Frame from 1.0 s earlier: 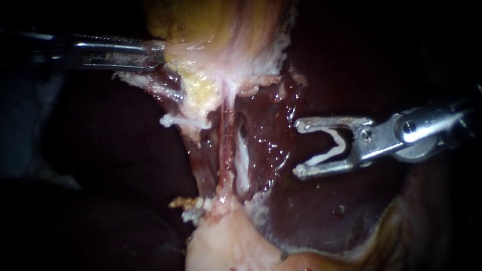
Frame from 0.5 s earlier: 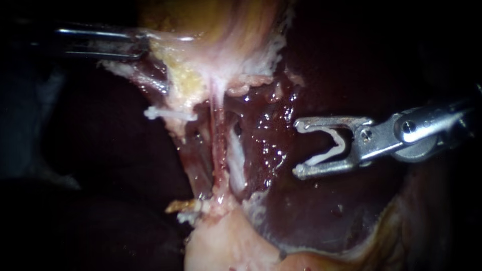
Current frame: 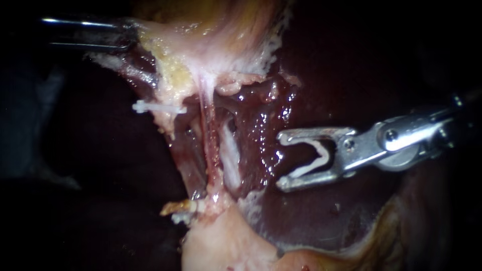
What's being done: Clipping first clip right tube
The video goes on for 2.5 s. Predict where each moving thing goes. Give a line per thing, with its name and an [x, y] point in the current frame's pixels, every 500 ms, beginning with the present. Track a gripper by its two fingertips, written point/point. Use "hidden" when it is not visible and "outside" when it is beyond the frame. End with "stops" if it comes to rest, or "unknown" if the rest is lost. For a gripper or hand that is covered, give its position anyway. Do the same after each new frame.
white surgical clip: [308, 157] [258, 172] [221, 172] [217, 184] [208, 206] [203, 209]
thin reddish tissue tube: [211, 137] [211, 137] [211, 137] [211, 137] [205, 147] [205, 151]
right gripper: [279, 138]/[278, 184] [235, 157]/[230, 197] [199, 158]/[192, 197] [193, 170]/[188, 209] [182, 193]/[181, 235] [176, 204]/[176, 227]

